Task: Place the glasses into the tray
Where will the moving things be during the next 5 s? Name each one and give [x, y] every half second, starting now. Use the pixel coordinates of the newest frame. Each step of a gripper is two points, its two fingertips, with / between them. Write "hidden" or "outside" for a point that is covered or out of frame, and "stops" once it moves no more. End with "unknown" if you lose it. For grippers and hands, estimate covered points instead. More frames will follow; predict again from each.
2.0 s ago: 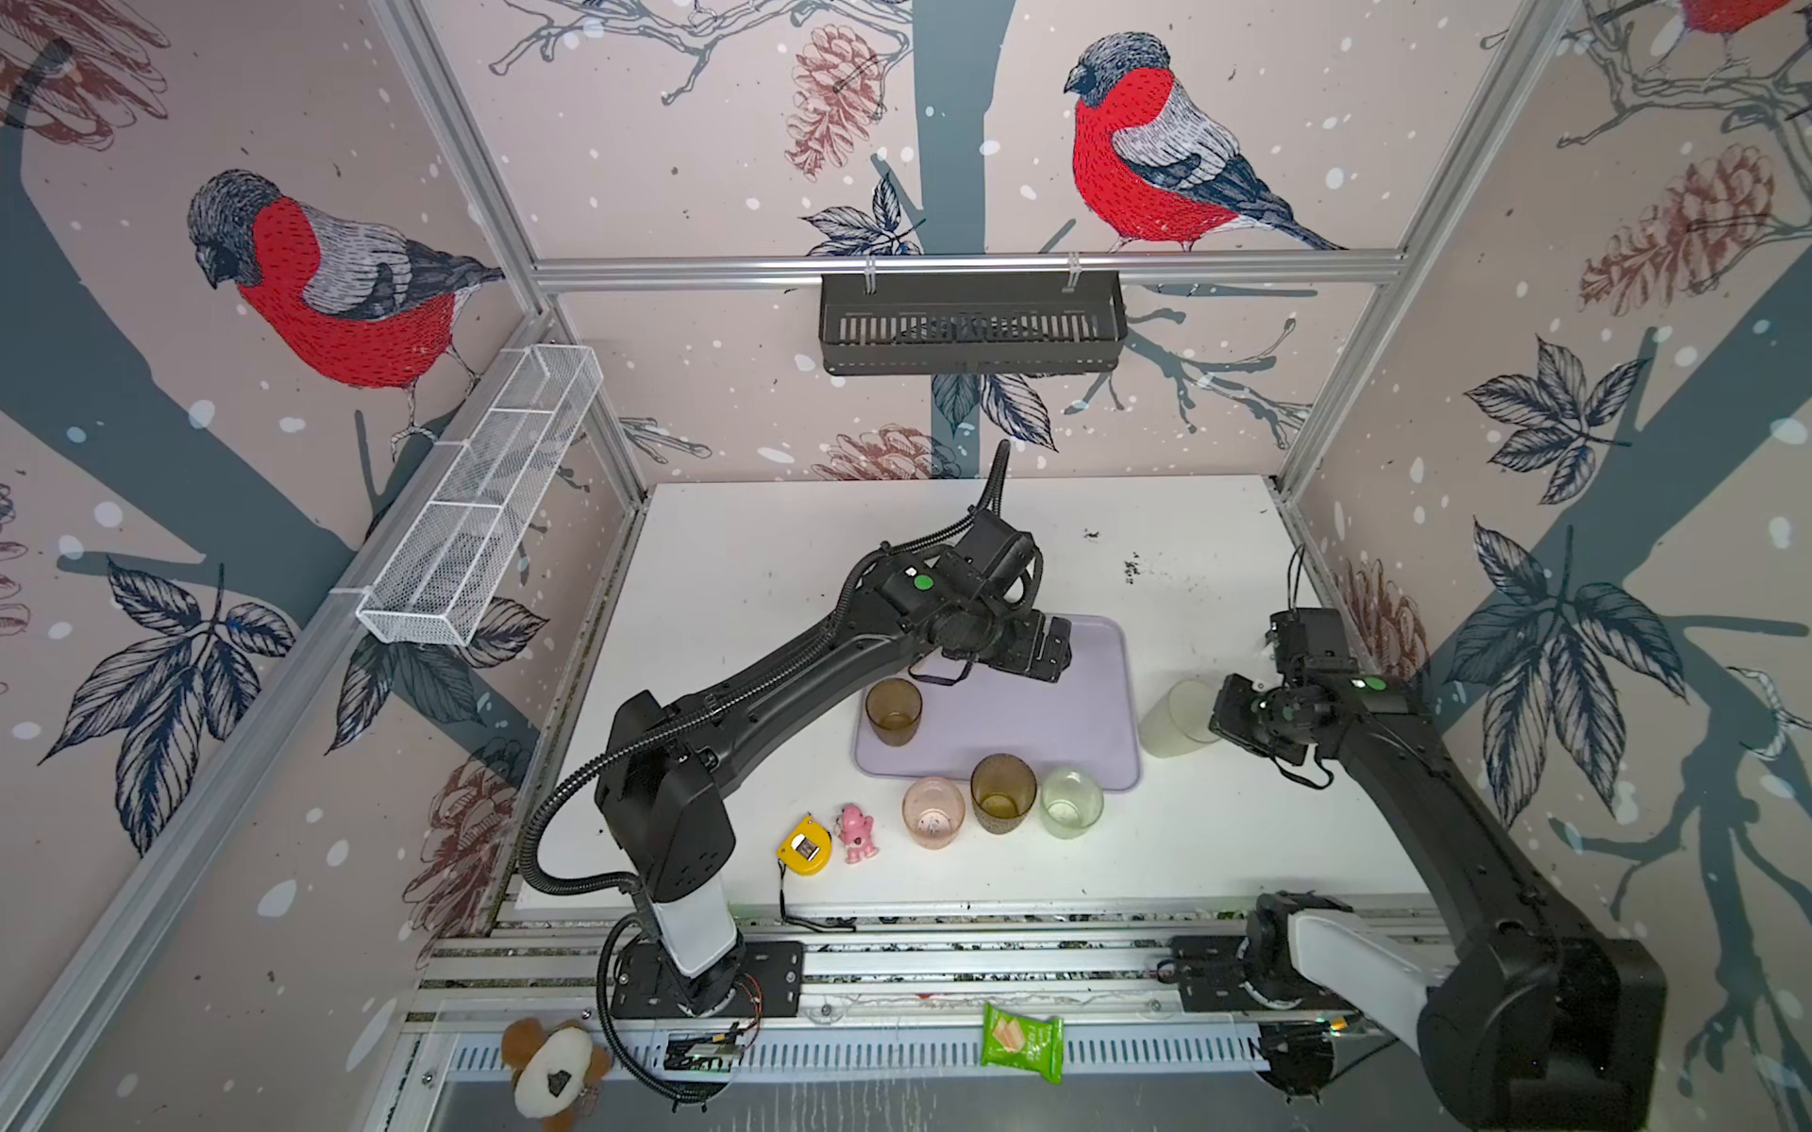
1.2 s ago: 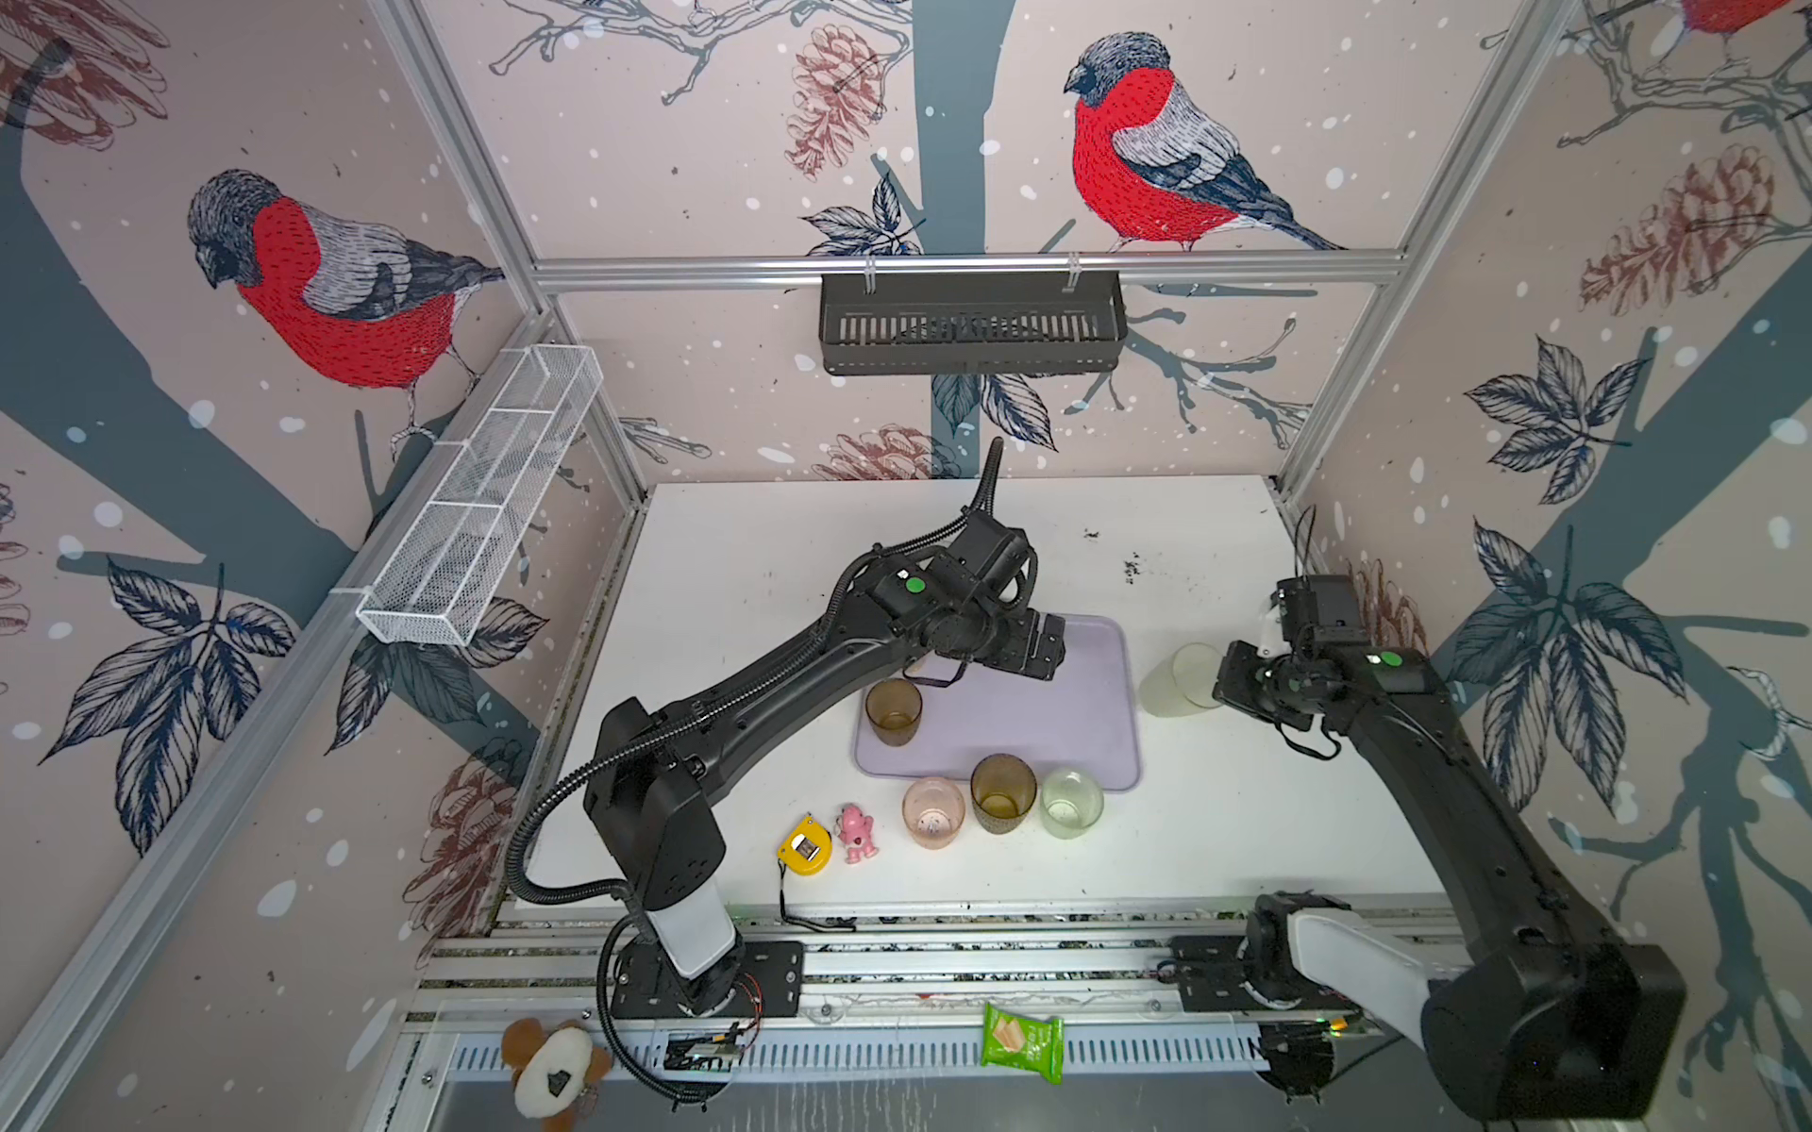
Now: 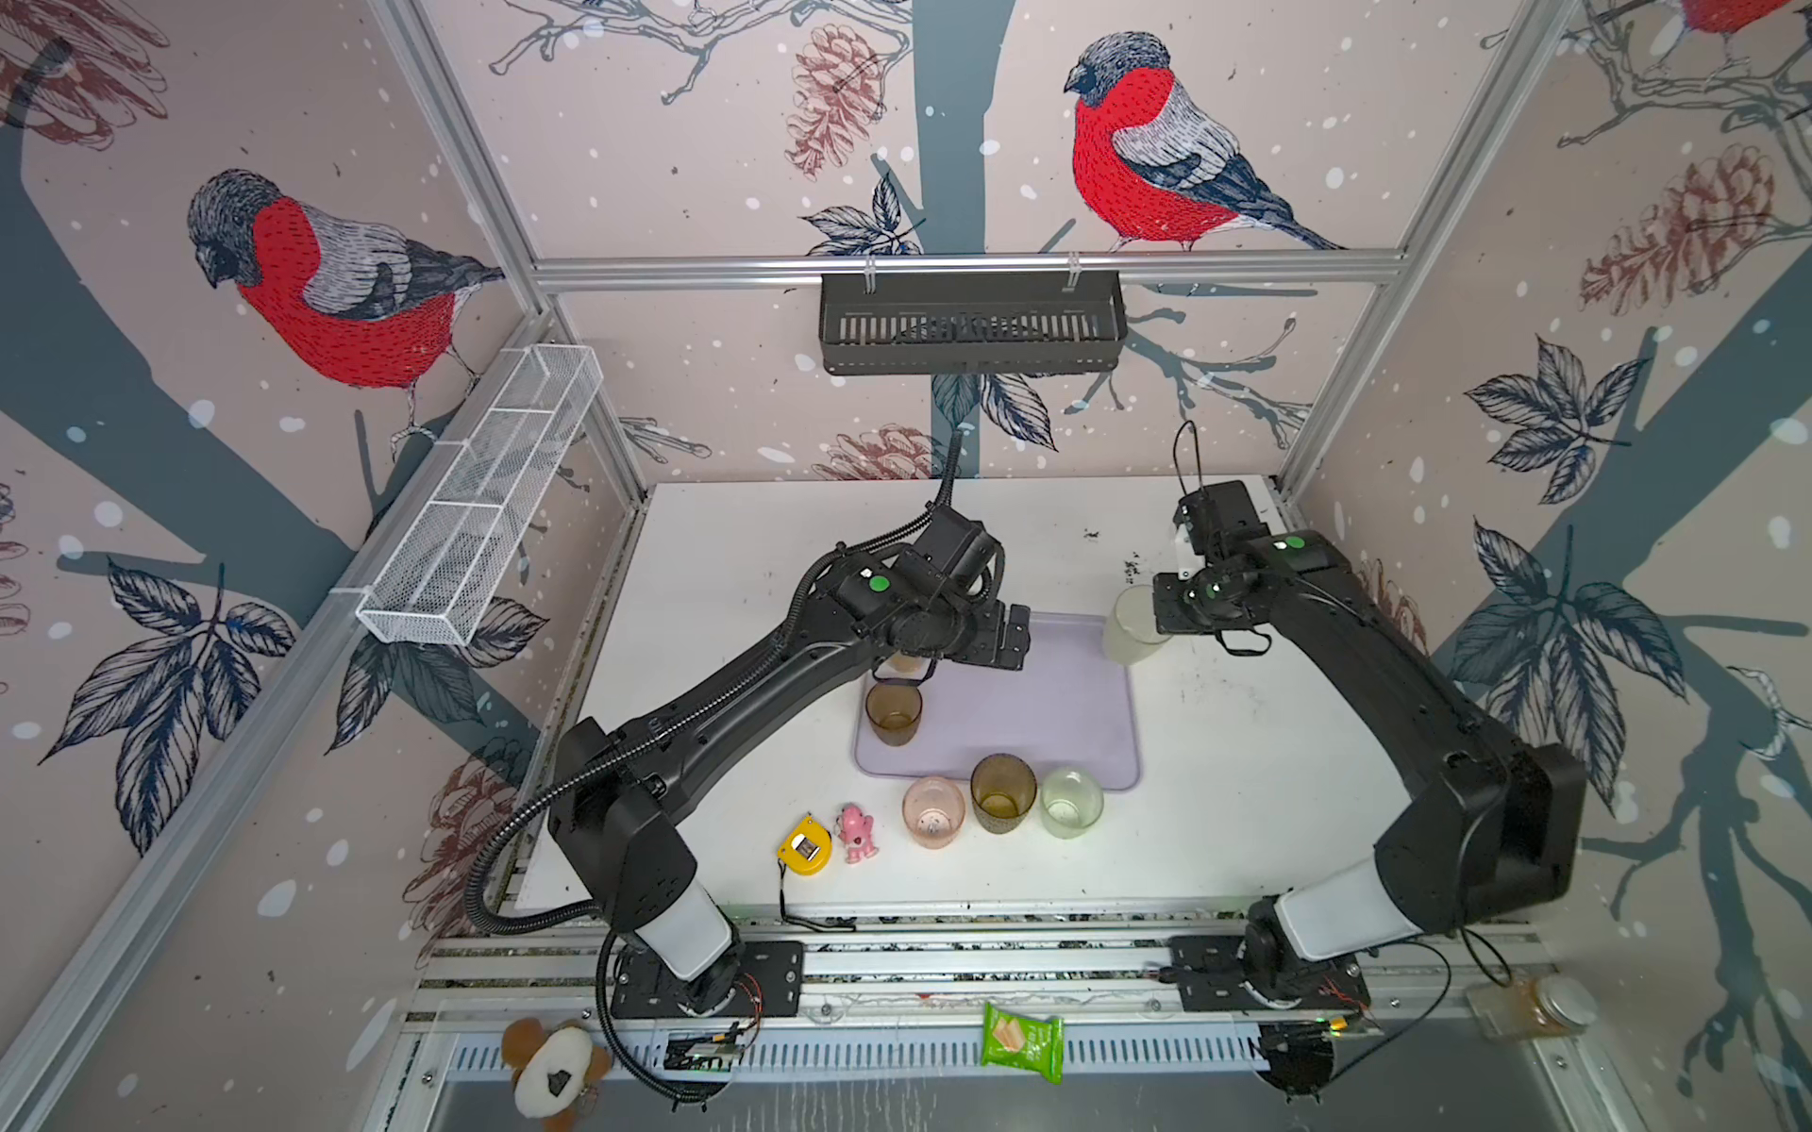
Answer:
tall frosted pale glass: [1132, 625] [1115, 623] [1105, 623] stops
robot's left gripper: [951, 636]/[1026, 644] [940, 632]/[1014, 638] [930, 634]/[1005, 639] [926, 633]/[1001, 637] [925, 633]/[1000, 636] [923, 631]/[998, 634] [922, 631]/[997, 634] [921, 624]/[996, 626] [911, 621]/[986, 625] [873, 632]/[948, 636] [878, 599]/[944, 600]
robot's right gripper: [1168, 614]/[1170, 615] [1148, 611]/[1150, 611] [1136, 610]/[1138, 610] [1128, 608]/[1130, 608] [1126, 608]/[1127, 608] [1124, 609]/[1127, 608] [1116, 604]/[1132, 602] [1102, 587]/[1128, 584] [1087, 576]/[1119, 572] [1065, 586]/[1107, 582] [1050, 583]/[1102, 572]

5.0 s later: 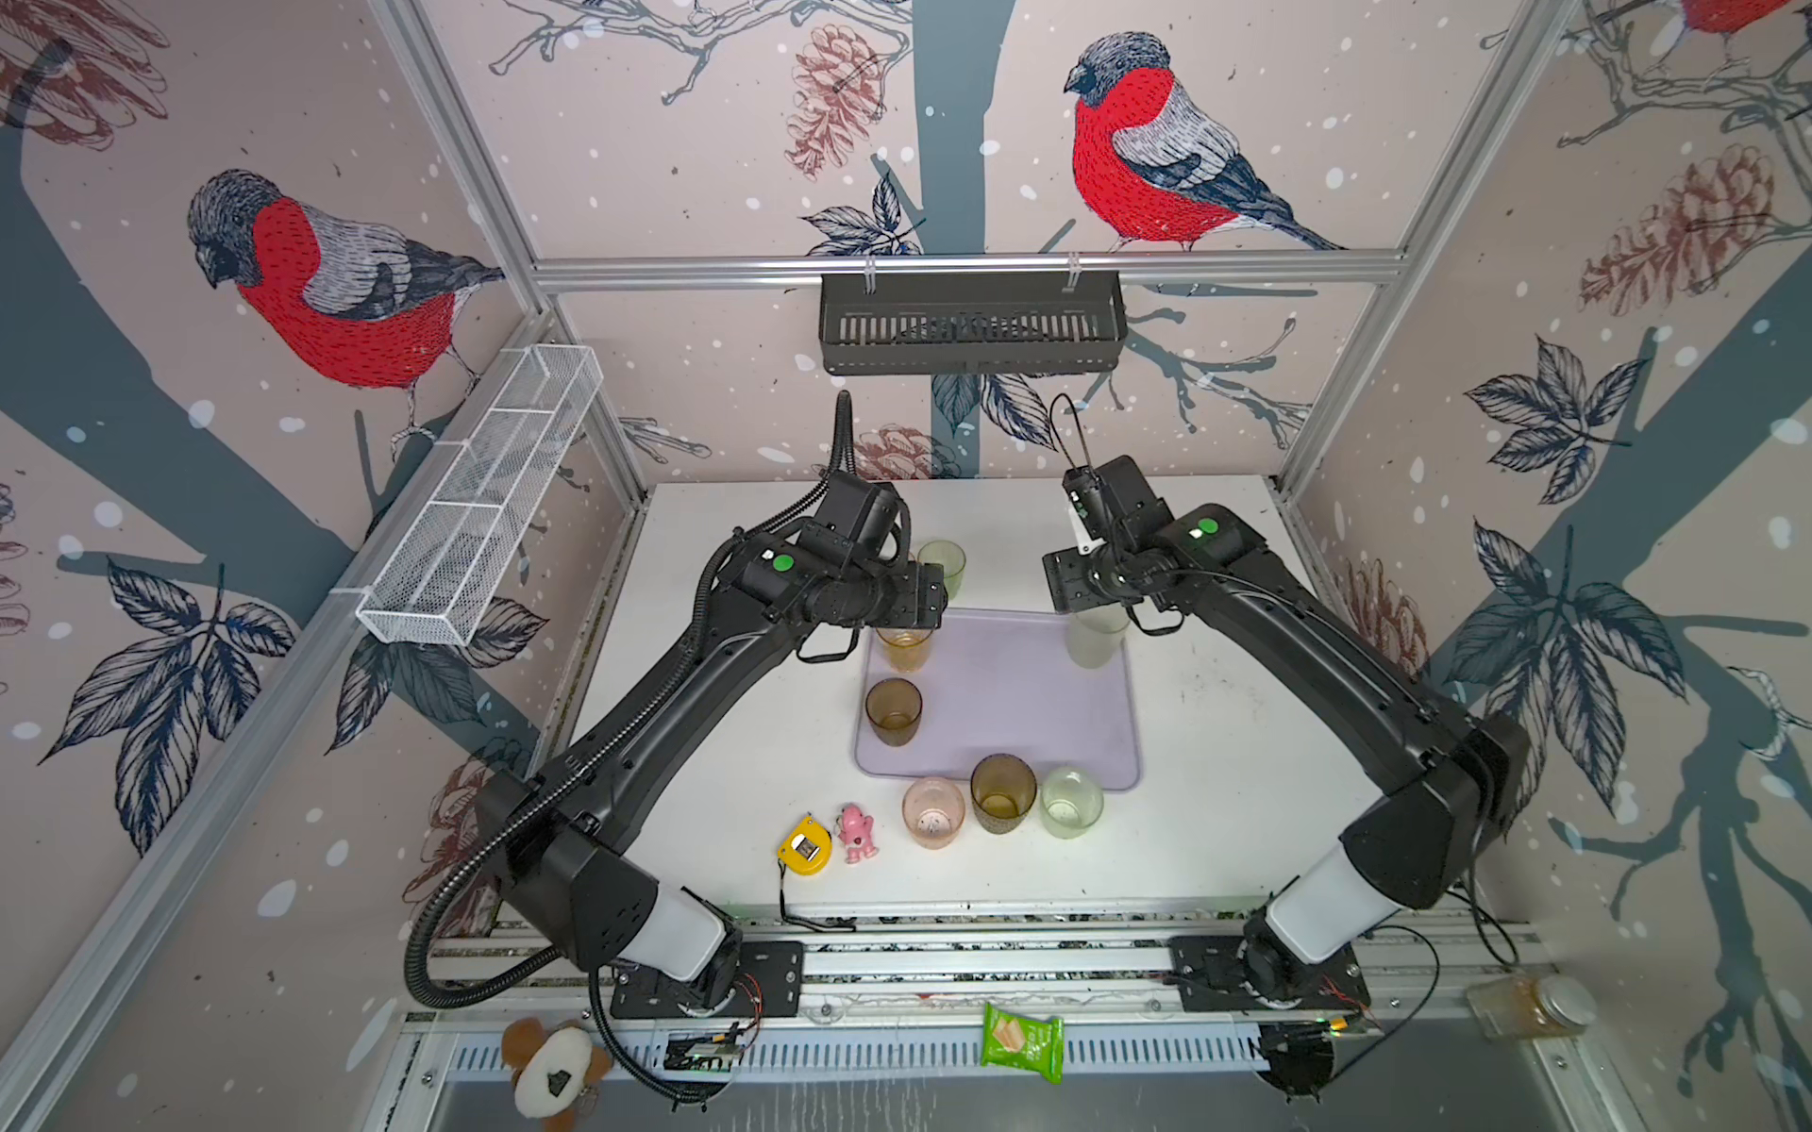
robot's left gripper: [878, 599]/[944, 600] [914, 569]/[969, 569] [941, 553]/[986, 554] [951, 558]/[989, 562] [953, 556]/[987, 562] [957, 556]/[985, 561] [958, 557]/[983, 562] [956, 560]/[978, 565] stops
robot's right gripper: [1050, 583]/[1102, 572] [1075, 578]/[1130, 565] [1089, 569]/[1150, 554] [1096, 574]/[1162, 561] [1102, 571]/[1171, 559] [1107, 567]/[1178, 556] [1108, 566]/[1181, 555] stops

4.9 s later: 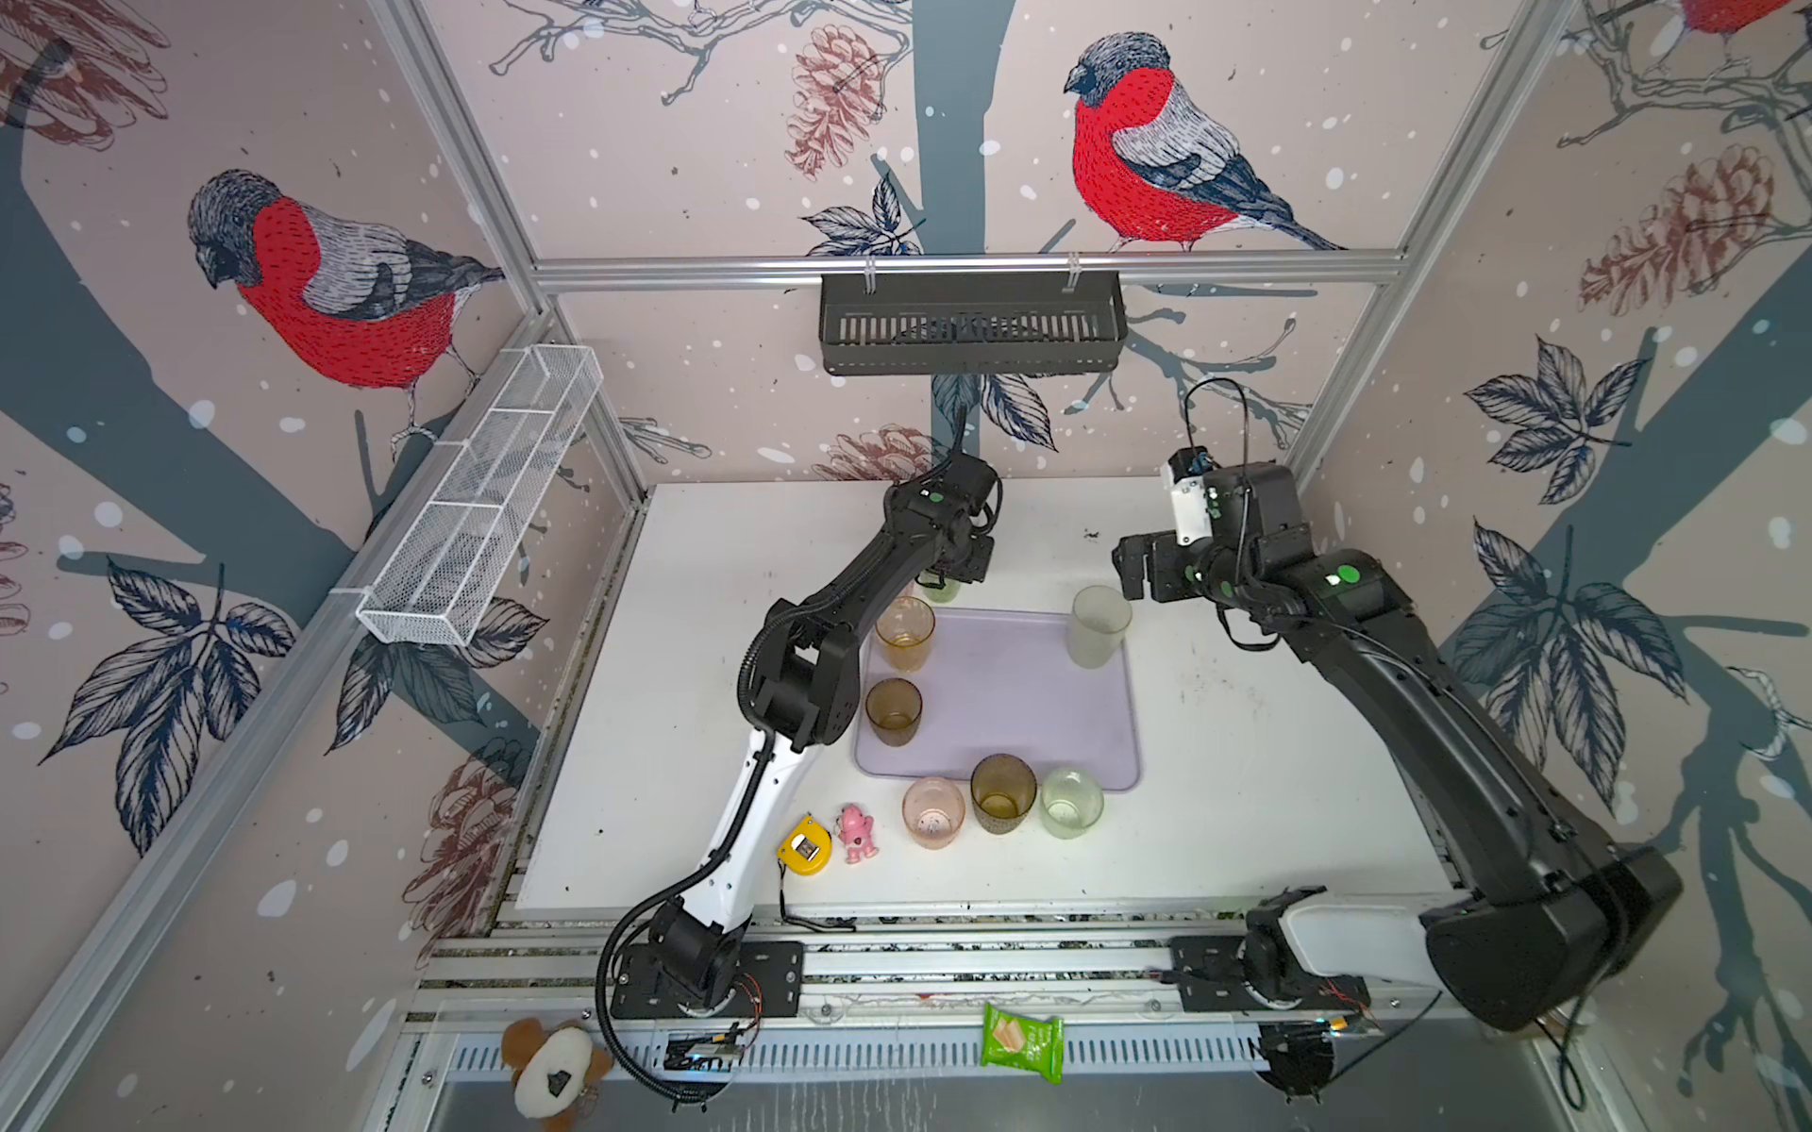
small green glass: [940, 572] [940, 572] [940, 572] [940, 572] [940, 572] [942, 570] [949, 569] [959, 579] [963, 599] [963, 616] [963, 626]
robot's left gripper: [957, 566]/[970, 569] [958, 566]/[969, 569] [959, 567]/[968, 570] [961, 564]/[966, 566] [962, 565]/[966, 566] [963, 565]/[965, 565] [973, 559]/[975, 560] [983, 569]/[985, 570] [988, 587]/[991, 587] [990, 607]/[993, 608] [993, 615]/[995, 615]

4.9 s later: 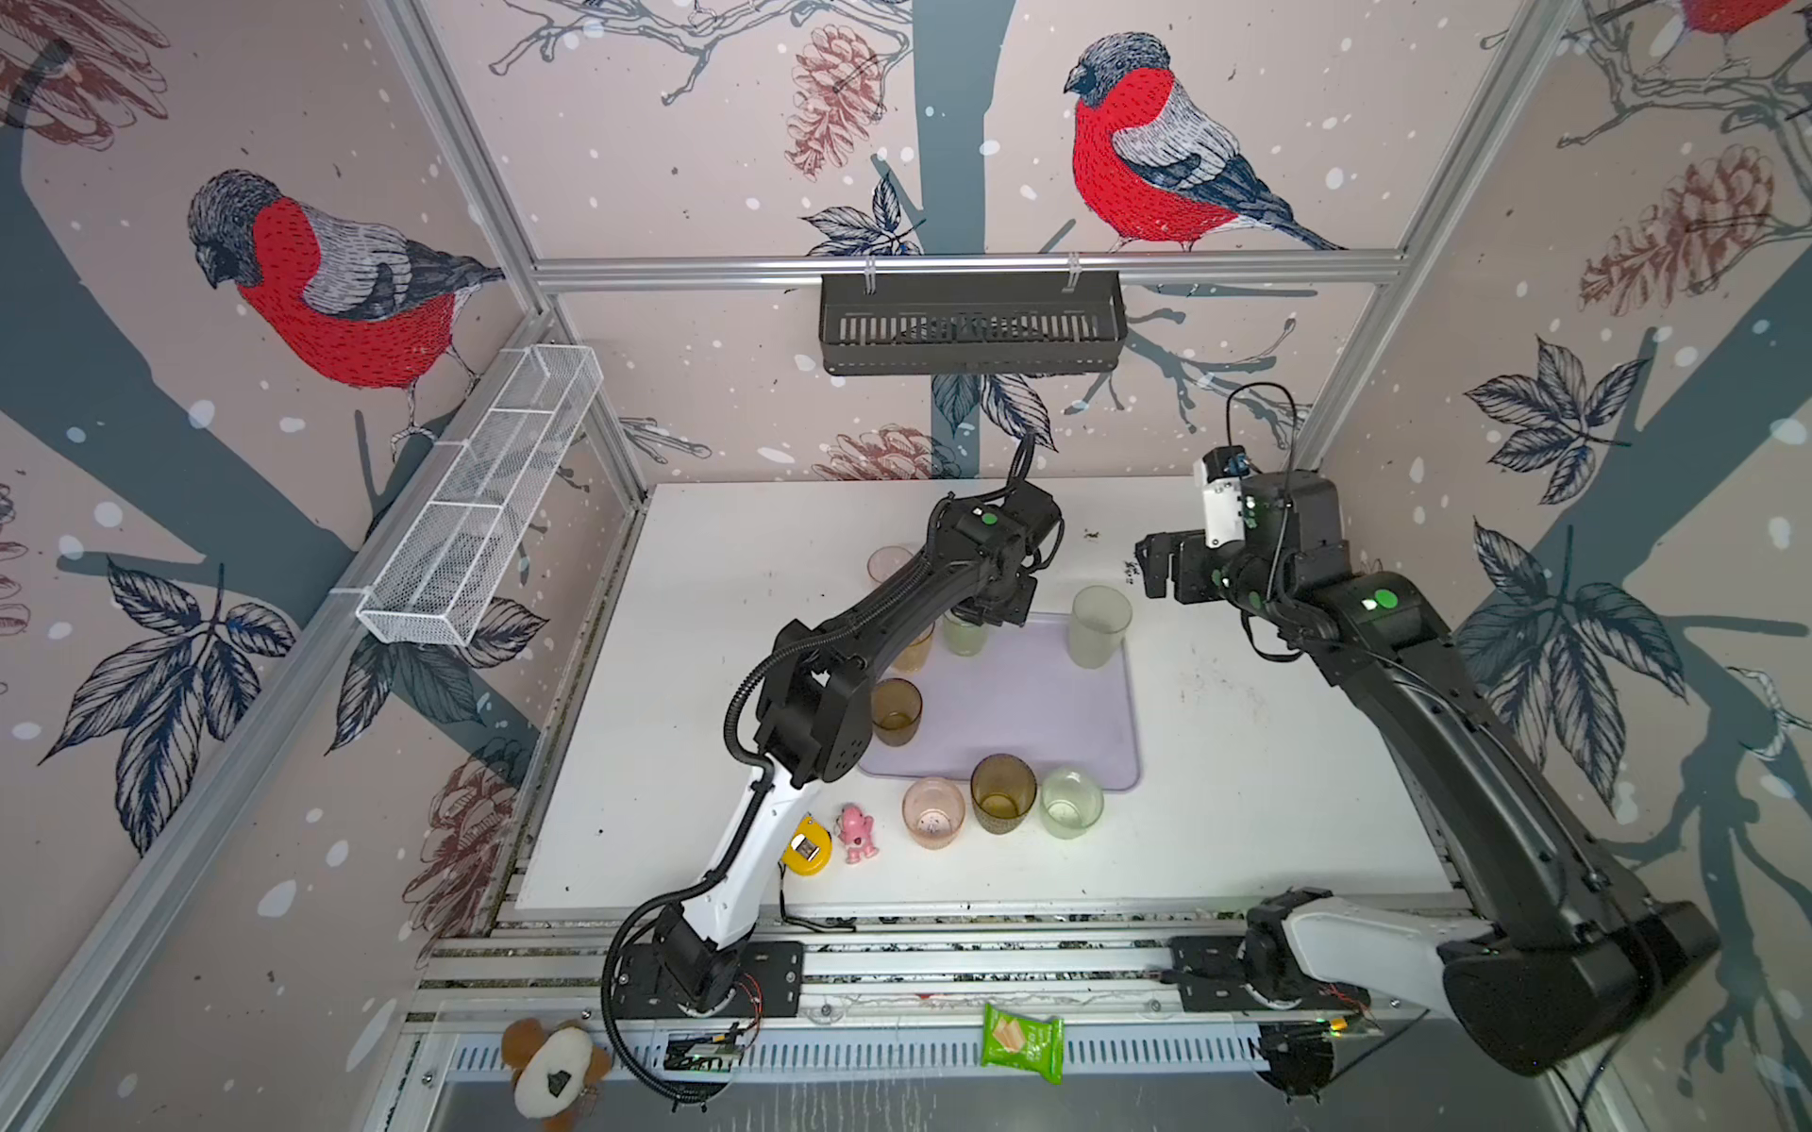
robot's left gripper: [993, 613]/[995, 614] [994, 623]/[996, 624] [992, 623]/[994, 624] [993, 622]/[995, 623] [993, 622]/[996, 623] [989, 623]/[995, 625] [983, 608]/[1004, 613] [979, 581]/[1005, 588] [959, 551]/[987, 554] [937, 524]/[972, 525] [911, 519]/[957, 518]
robot's right gripper: [1137, 548]/[1214, 541] [1138, 548]/[1214, 541] [1138, 545]/[1215, 538] [1139, 544]/[1216, 537] [1140, 544]/[1217, 537] [1142, 544]/[1219, 537] [1143, 543]/[1221, 537] [1143, 542]/[1221, 536] [1138, 544]/[1215, 537] [1119, 557]/[1191, 549] [1092, 560]/[1158, 549]

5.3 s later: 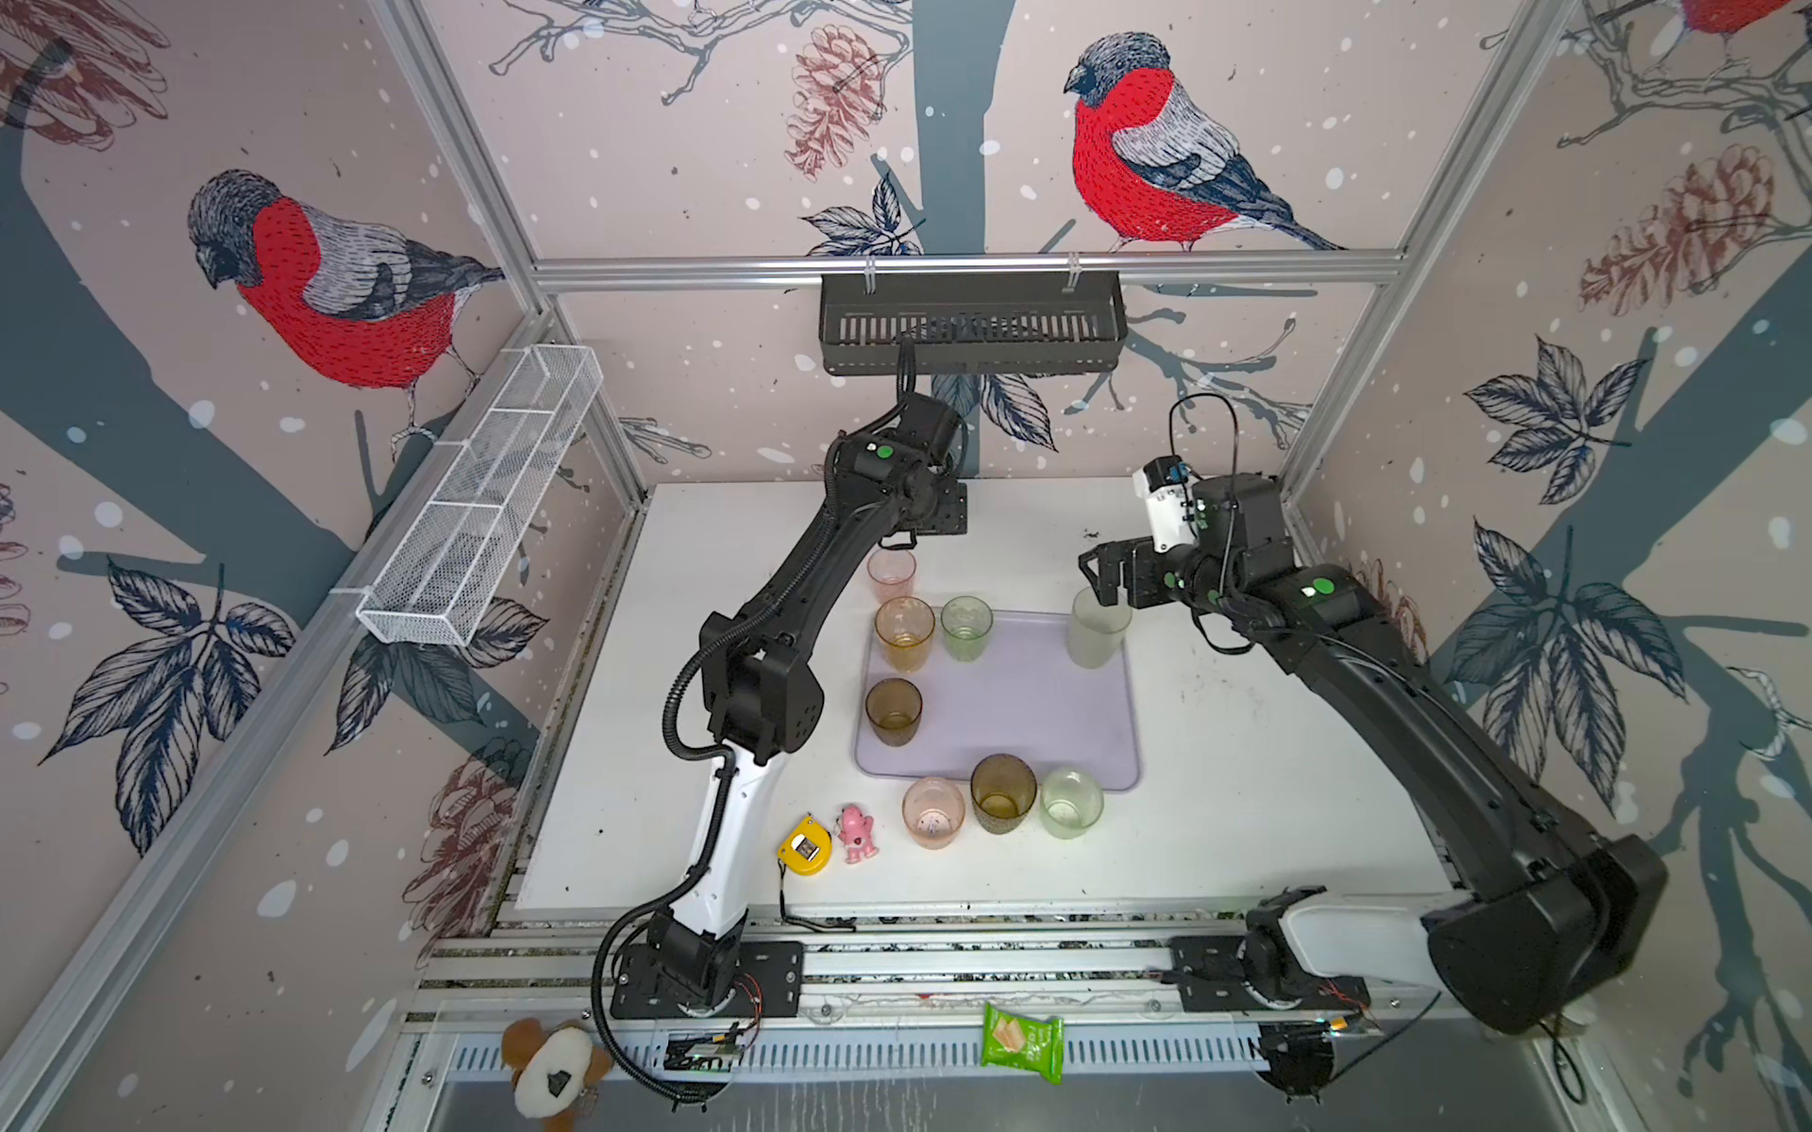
robot's left gripper: [904, 521]/[955, 519] [901, 525]/[950, 523] [903, 541]/[938, 541] [908, 550]/[936, 550] [909, 560]/[932, 560] stops

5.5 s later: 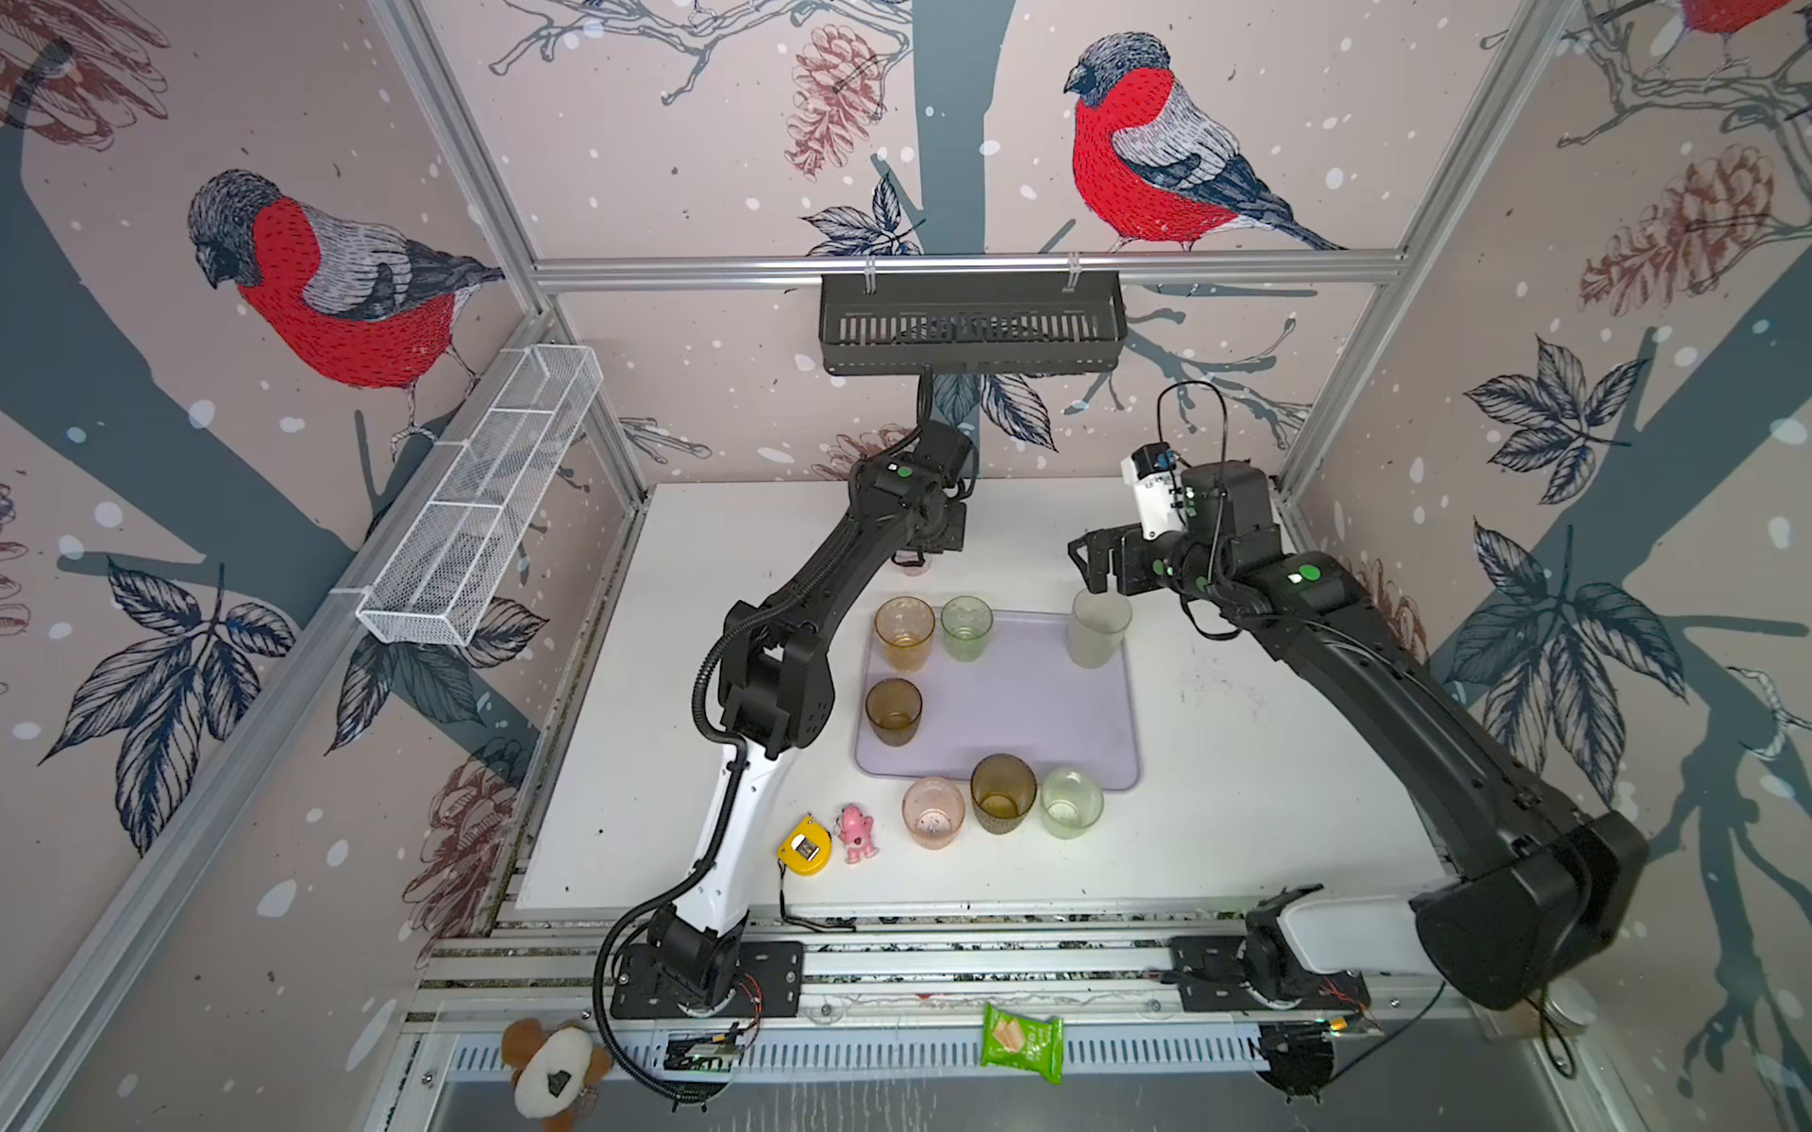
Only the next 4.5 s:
small pink glass: [912, 549] [944, 547] hidden hidden hidden [1019, 612] [1020, 627] stops
robot's left gripper: [932, 538]/[935, 538] [968, 534]/[971, 535] [994, 539]/[997, 540] [1029, 566]/[1032, 568] [1042, 592]/[1045, 594] [1047, 612]/[1049, 615] [1046, 631]/[1049, 633] stops
robot's right gripper: [1070, 548]/[1135, 535] [1096, 539]/[1164, 531] [1122, 534]/[1192, 530] [1149, 523]/[1226, 522] [1158, 521]/[1236, 522] stops

